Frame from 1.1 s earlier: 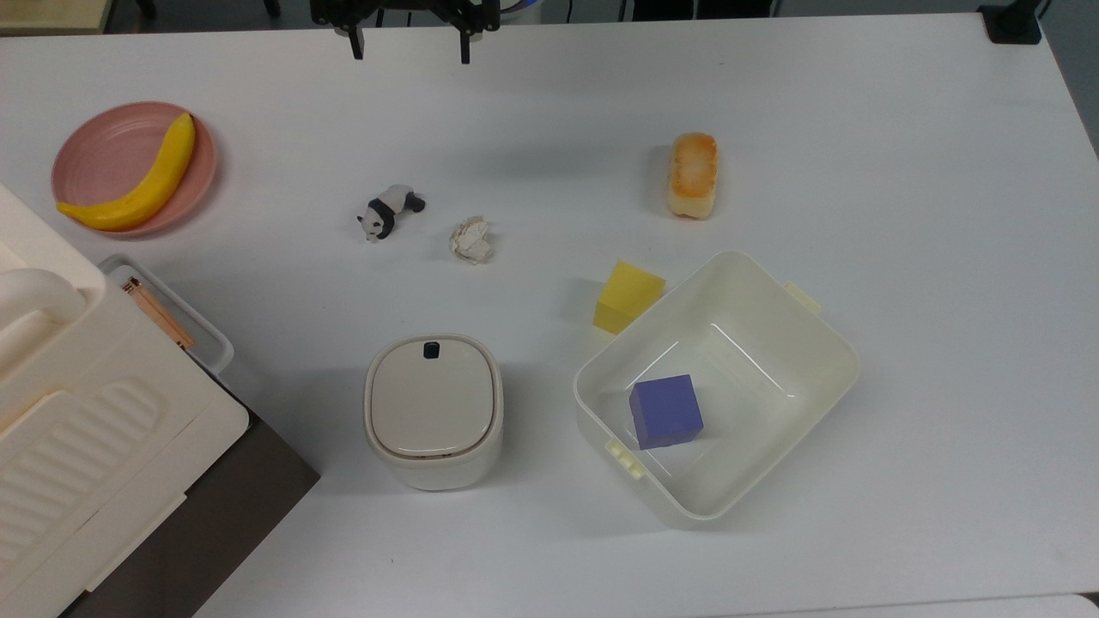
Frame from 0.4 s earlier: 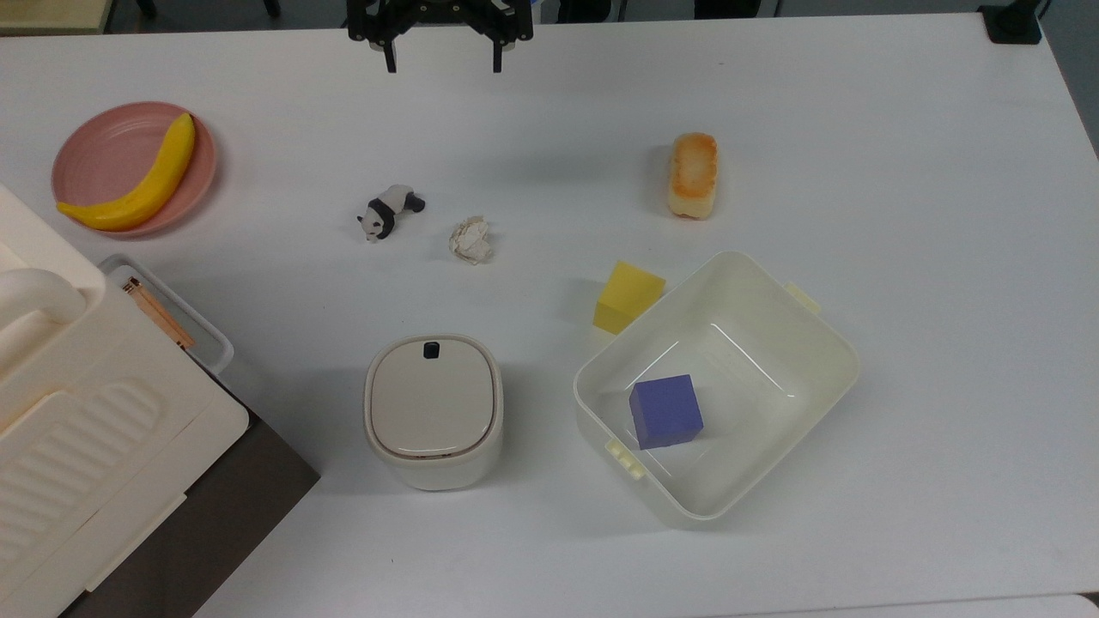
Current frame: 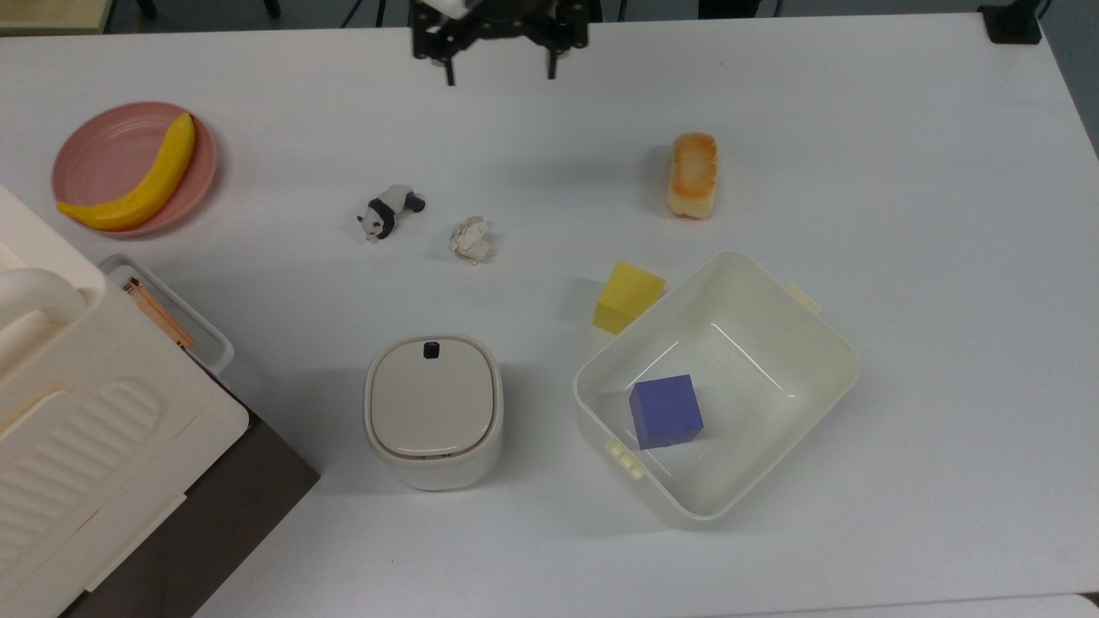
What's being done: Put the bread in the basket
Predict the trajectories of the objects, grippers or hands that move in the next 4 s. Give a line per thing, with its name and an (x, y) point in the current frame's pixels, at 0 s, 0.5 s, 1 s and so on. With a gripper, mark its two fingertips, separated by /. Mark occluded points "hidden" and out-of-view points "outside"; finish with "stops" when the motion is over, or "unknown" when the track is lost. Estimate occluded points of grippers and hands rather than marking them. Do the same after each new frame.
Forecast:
toasted bread loaf: (692, 175) (692, 175) (692, 175) (702, 179) (707, 179) (743, 151) (819, 132) (829, 234) (867, 300)
gripper: (454, 77)/(545, 72) (587, 105)/(668, 101) (644, 153)/(713, 154) (666, 174)/(731, 176) (691, 176)/(718, 177) (728, 153)/(741, 153) (809, 113)/(836, 110) (786, 101)/(866, 94) (582, 69)/(675, 70)

